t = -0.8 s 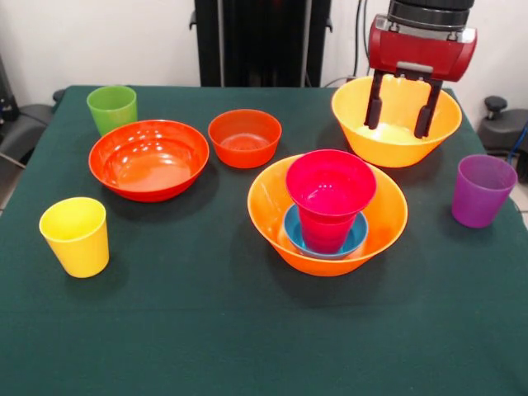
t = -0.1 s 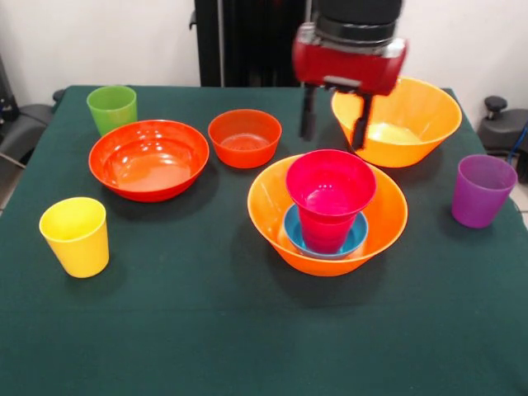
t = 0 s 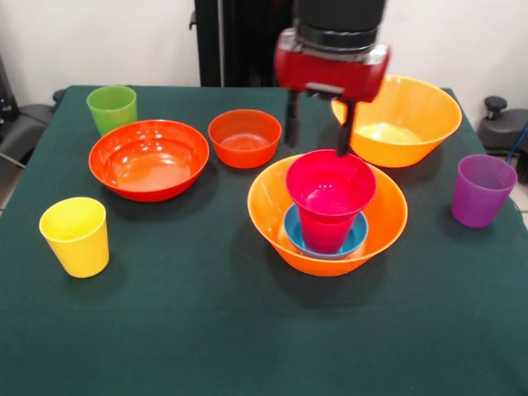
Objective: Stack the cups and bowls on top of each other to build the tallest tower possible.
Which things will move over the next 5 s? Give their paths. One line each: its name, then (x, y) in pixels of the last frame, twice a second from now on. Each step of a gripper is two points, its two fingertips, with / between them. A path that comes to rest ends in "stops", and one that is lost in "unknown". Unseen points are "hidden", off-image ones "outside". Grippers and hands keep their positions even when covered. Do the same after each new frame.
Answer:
gripper: (338, 155)/(301, 147) (315, 170)/(277, 164) (337, 160)/(298, 158) (335, 173)/(296, 175) (357, 181)/(318, 185) (383, 155)/(339, 161) (386, 120)/(338, 126) (358, 109)/(308, 115) (246, 141)/(198, 144) (174, 157)/(125, 161) (123, 194)/(74, 200)

